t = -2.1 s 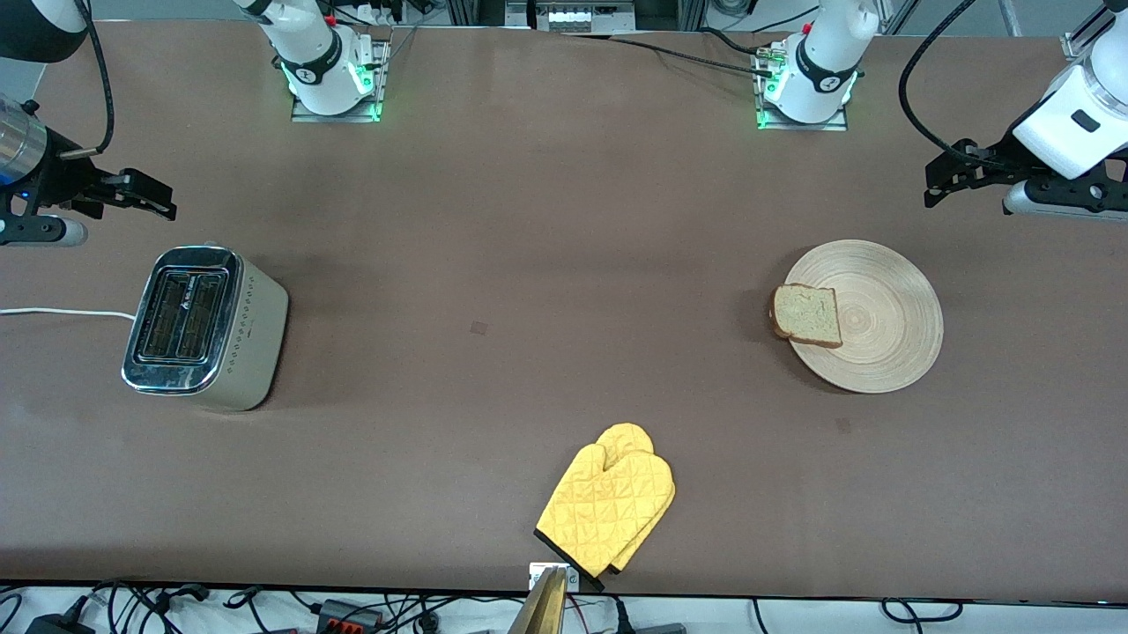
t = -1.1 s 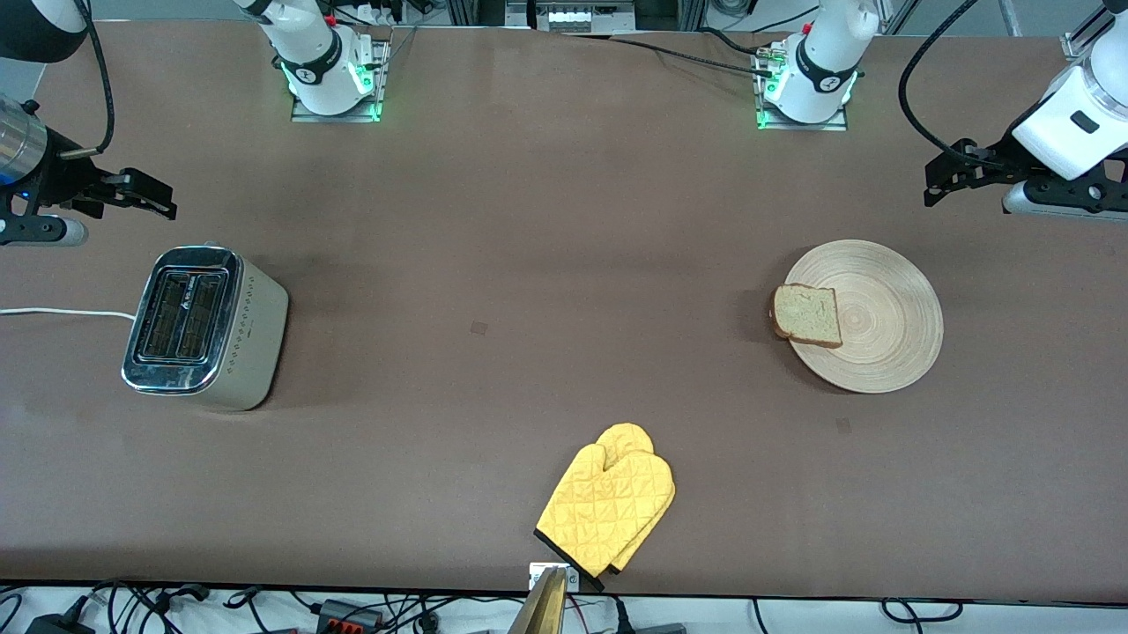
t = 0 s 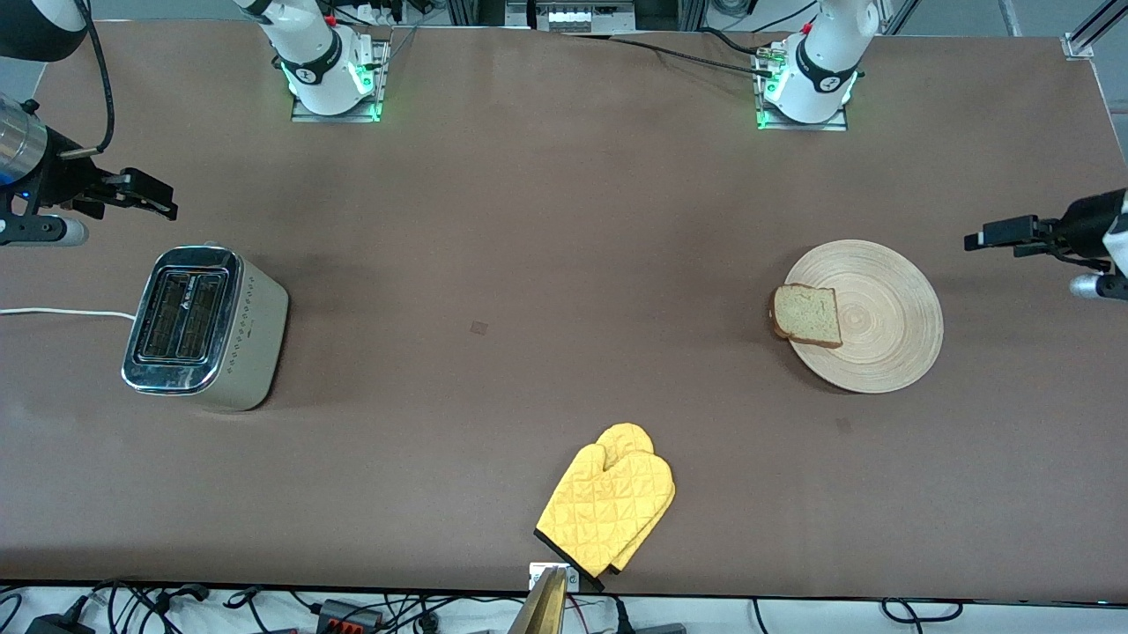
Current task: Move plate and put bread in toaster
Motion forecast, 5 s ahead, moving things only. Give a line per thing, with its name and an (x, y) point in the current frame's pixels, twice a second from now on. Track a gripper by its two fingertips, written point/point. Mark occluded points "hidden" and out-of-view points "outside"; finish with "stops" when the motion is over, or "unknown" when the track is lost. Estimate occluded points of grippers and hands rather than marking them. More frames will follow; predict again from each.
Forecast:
round wooden plate: (864, 315) (864, 315) (864, 315) (864, 315) (859, 318) (809, 326) (709, 328) (606, 319) (540, 288) (532, 294) (532, 294)
slice of bread: (806, 315) (806, 315) (806, 315) (805, 315) (798, 318) (749, 322) (647, 328) (545, 321) (482, 288) stops
robot's left gripper: (967, 244)/(1012, 250) (966, 273)/(980, 285) (940, 288)/(943, 299) (911, 299)/(911, 302) (912, 302)/(912, 303) (869, 319)/(869, 320) (761, 319)/(762, 319) (659, 300)/(660, 301) (587, 271)/(589, 272) (584, 279)/(589, 283) (643, 301)/(652, 322)
robot's right gripper: (105, 212)/(171, 213) (109, 213)/(174, 214) (111, 211)/(175, 212) (111, 211)/(175, 212) (112, 211)/(176, 212) (114, 209)/(178, 209) (114, 208)/(178, 209) (114, 207)/(178, 207) (116, 208)/(180, 208) (122, 208)/(184, 207) (146, 202)/(204, 199)

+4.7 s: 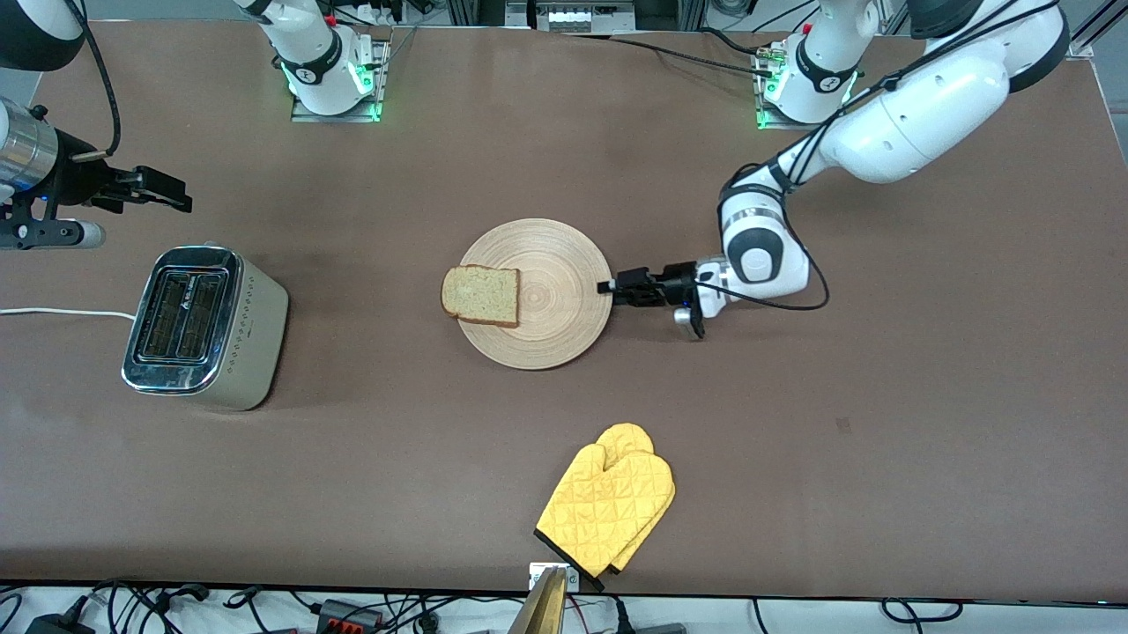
robot's left gripper: (598, 290)/(607, 300) (701, 305)/(704, 332) (790, 301)/(793, 332) (844, 281)/(870, 314) (859, 258)/(914, 279) (904, 253)/(975, 267) (962, 237)/(1038, 237) (959, 220)/(1033, 217) (949, 218)/(1023, 218) stops
robot's right gripper: (124, 206)/(187, 206) (160, 201)/(217, 196) (253, 233)/(303, 235) (342, 268)/(383, 275) (386, 272)/(421, 283) (406, 285)/(442, 295) (412, 294)/(449, 302) (416, 295)/(452, 303) (439, 291)/(467, 297) (442, 293)/(465, 298) (448, 298)/(463, 301)

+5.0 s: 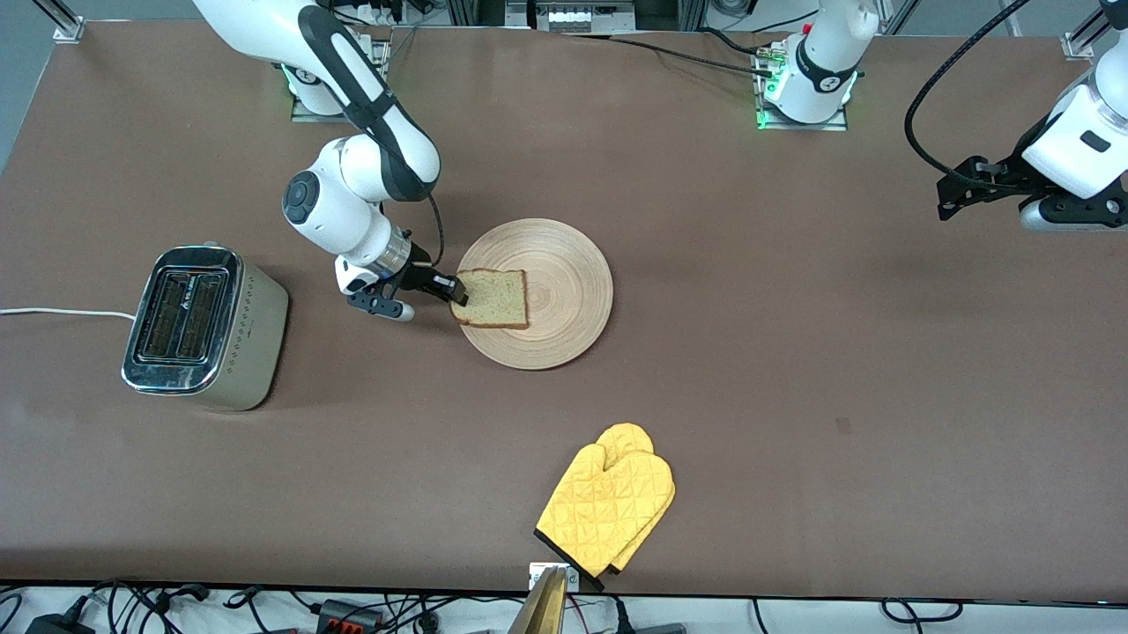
slice of bread: (490, 298) (490, 299) (485, 306) (428, 287) (334, 269) (216, 265) (171, 285) (174, 300) (179, 306) (184, 311) (187, 313)
robot's right gripper: (448, 298)/(463, 301) (454, 300)/(458, 301) (452, 304)/(454, 305) (389, 294)/(393, 295) (291, 272)/(295, 272) (167, 277)/(173, 277) (118, 296)/(125, 296) (141, 335)/(147, 334) (153, 349)/(158, 349) (139, 348)/(177, 342) (125, 317)/(199, 308)

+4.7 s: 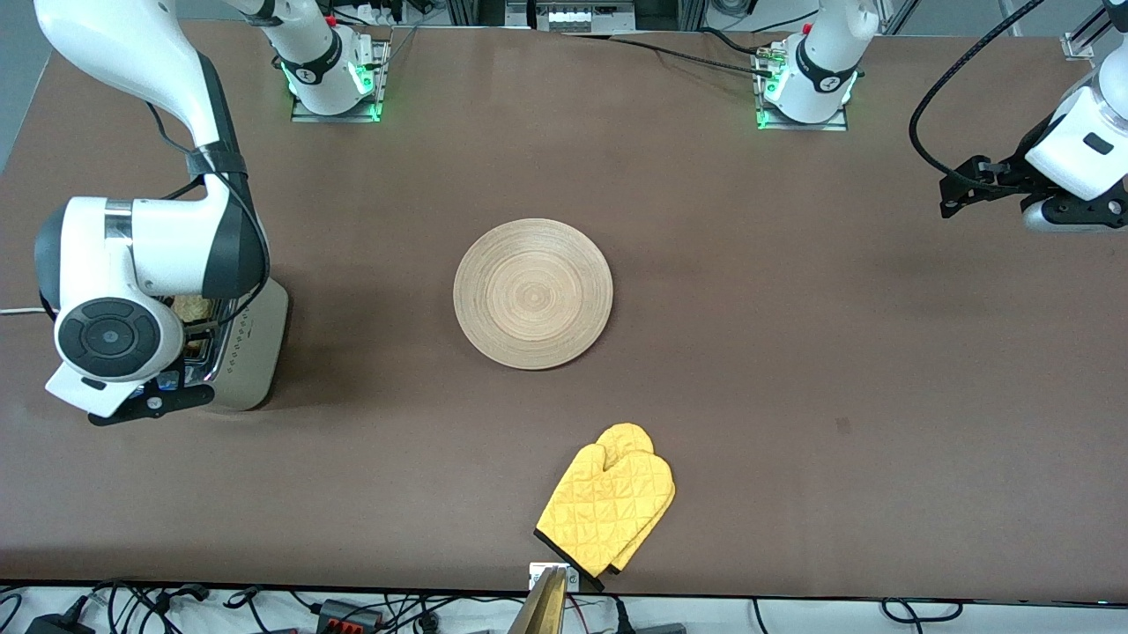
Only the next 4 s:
robot's left gripper: (946, 211)/(1020, 211) (946, 211)/(1019, 210) (946, 211)/(1019, 210) (945, 210)/(1019, 210) (944, 206)/(1017, 206) (939, 203)/(1012, 203) (933, 201)/(1006, 203) (926, 203)/(1000, 205) (920, 202)/(994, 206)
robot's right gripper: (123, 340)/(187, 331) (144, 300)/(214, 291) (144, 297)/(208, 288) (124, 299)/(190, 291) (105, 247)/(172, 242) (106, 230)/(173, 225) stops

